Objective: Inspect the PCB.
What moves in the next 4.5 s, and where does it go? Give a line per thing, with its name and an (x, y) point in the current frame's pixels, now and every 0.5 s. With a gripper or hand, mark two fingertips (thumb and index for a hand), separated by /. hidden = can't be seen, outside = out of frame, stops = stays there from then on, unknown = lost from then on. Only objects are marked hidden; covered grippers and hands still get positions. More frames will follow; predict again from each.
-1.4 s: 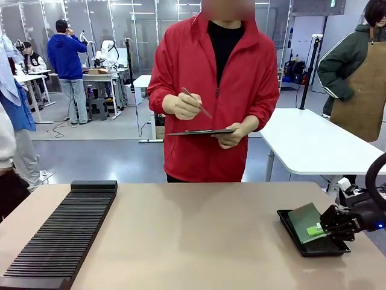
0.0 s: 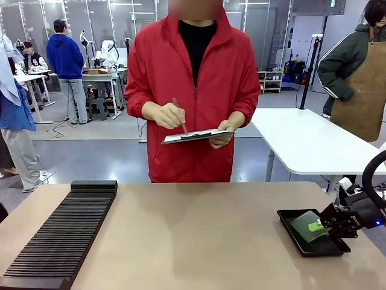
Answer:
green circuit board: (310, 227) (315, 230) (320, 231) (319, 232) (318, 234) (316, 236) stops
clipboard with paper: (198, 136) (203, 136) (211, 135) (214, 138) (209, 141) (205, 144) (207, 143) (208, 140) (214, 137) (213, 139)
red pen: (180, 116) (188, 116) (201, 115) (201, 118) (175, 124) (149, 131) (167, 125) (193, 128) (207, 133) (210, 137)
hand on the left: (180, 113)/(184, 122) (188, 112)/(192, 121) (201, 111)/(205, 120) (201, 114)/(206, 123) (177, 121)/(180, 128) (152, 128)/(154, 134) (172, 121)/(172, 127) (203, 127)/(194, 132) (209, 131)/(204, 136) (183, 129)/(186, 144)
hand on the right: (220, 129)/(210, 139) (224, 128)/(213, 139) (232, 129)/(221, 139) (235, 131)/(224, 142) (232, 133)/(221, 146) (228, 135)/(218, 150) (231, 134)/(221, 145) (234, 132)/(219, 142) (240, 130)/(225, 141) (238, 137)/(225, 146)
robot's right gripper: (316, 237)/(308, 225) (323, 238)/(310, 225) (335, 232)/(316, 217) (340, 223)/(317, 209) (351, 211)/(326, 197) (352, 211)/(328, 198) (351, 211)/(327, 198) (365, 205)/(343, 188) outside outside

